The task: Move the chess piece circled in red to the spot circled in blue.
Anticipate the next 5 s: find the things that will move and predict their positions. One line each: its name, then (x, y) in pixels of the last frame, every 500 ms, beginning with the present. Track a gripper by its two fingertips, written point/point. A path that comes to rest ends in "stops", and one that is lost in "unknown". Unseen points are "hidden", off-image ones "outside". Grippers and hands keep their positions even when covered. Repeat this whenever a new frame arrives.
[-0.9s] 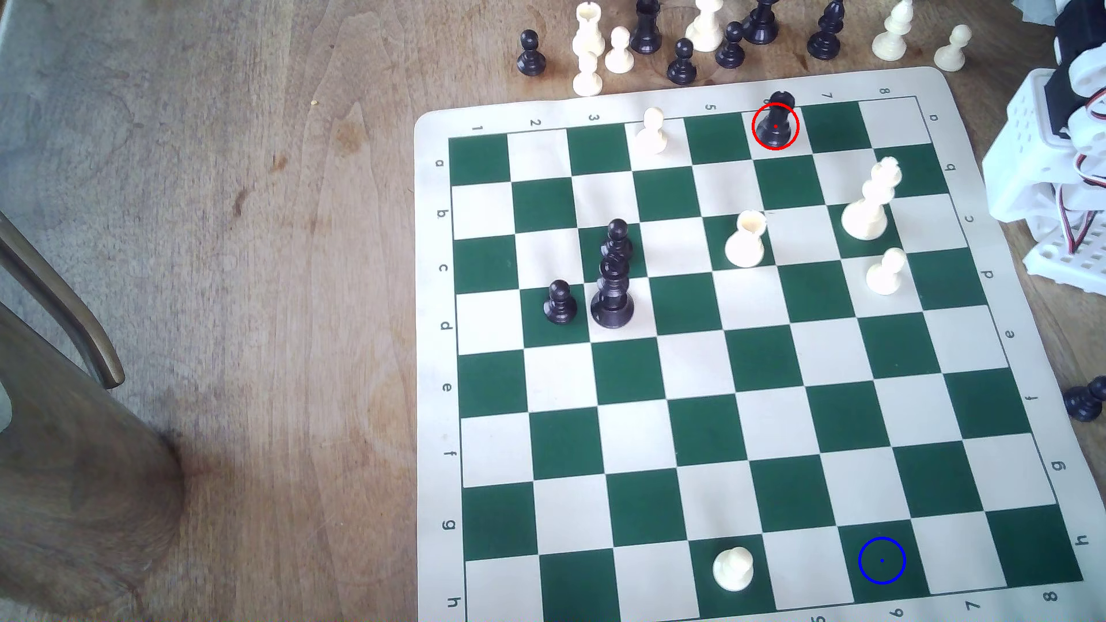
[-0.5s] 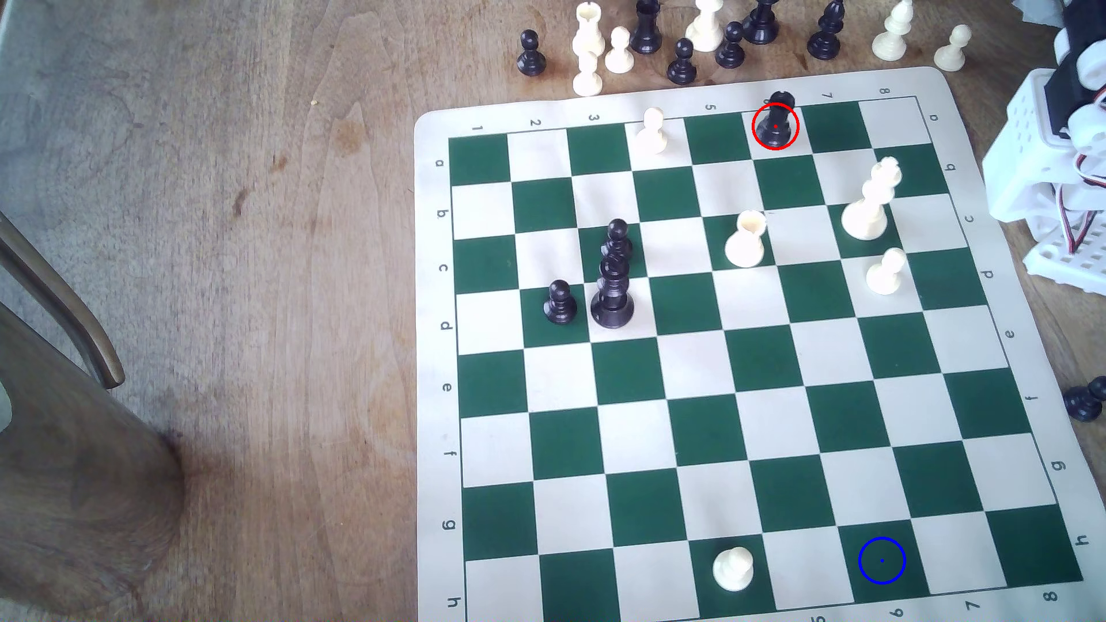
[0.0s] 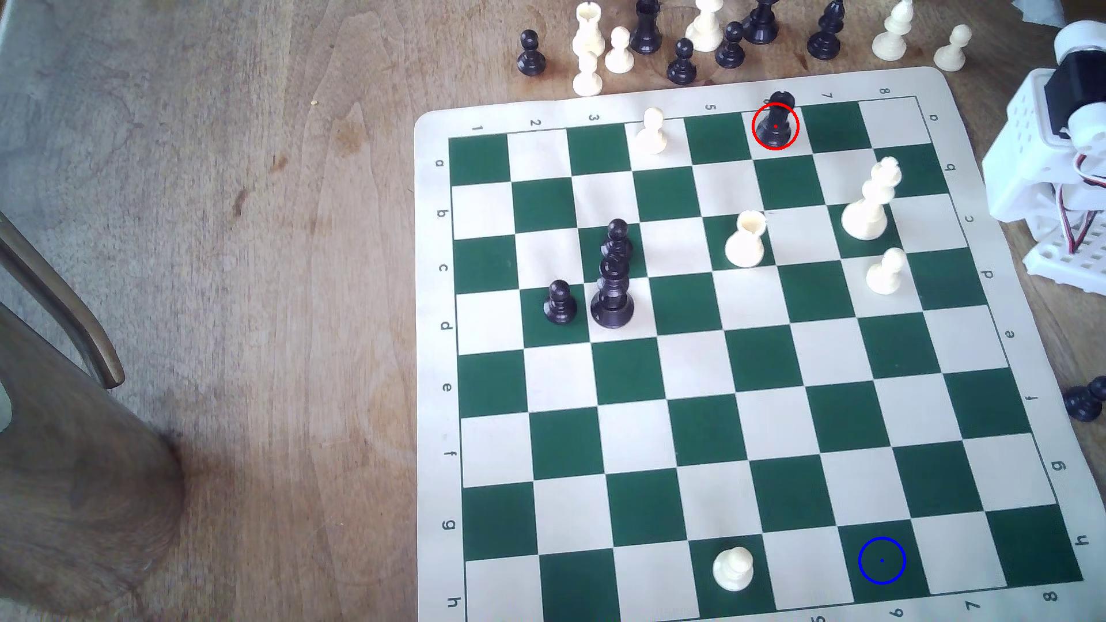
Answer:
black rook: (776, 119) (776, 119) (776, 119) (776, 119) (776, 119) (776, 119) (776, 119) (776, 119) (776, 119) (805, 163) (841, 217)
gripper: outside outside outside (780, 52)/(789, 29) (773, 94)/(786, 60) (773, 120)/(783, 91) (765, 135)/(775, 108) (764, 134)/(769, 118) (766, 135)/(769, 126) (771, 110)/(774, 101) (836, 174)/(832, 162)

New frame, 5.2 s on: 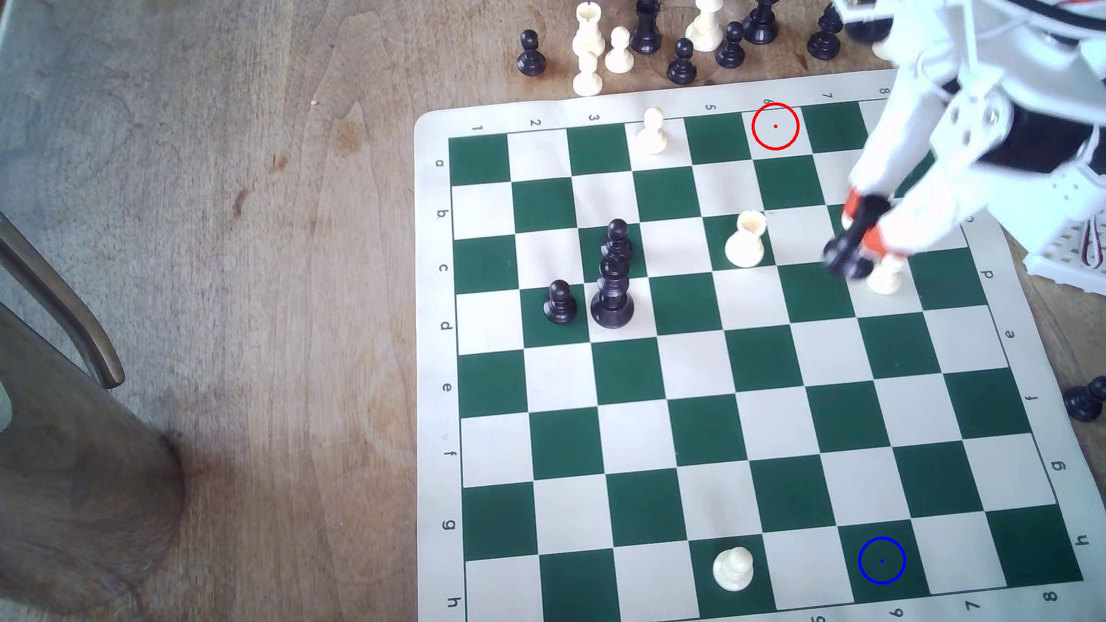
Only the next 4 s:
black rook: (855, 238) hidden hidden hidden hidden hidden hidden hidden (887, 555)
gripper: (862, 273)/(854, 260) (903, 517)/(891, 505) (910, 566)/(898, 555) (911, 576)/(900, 565) (896, 568)/(885, 557) (899, 570)/(888, 559) (901, 571)/(890, 560) (908, 555)/(847, 497) (888, 514)/(825, 449)

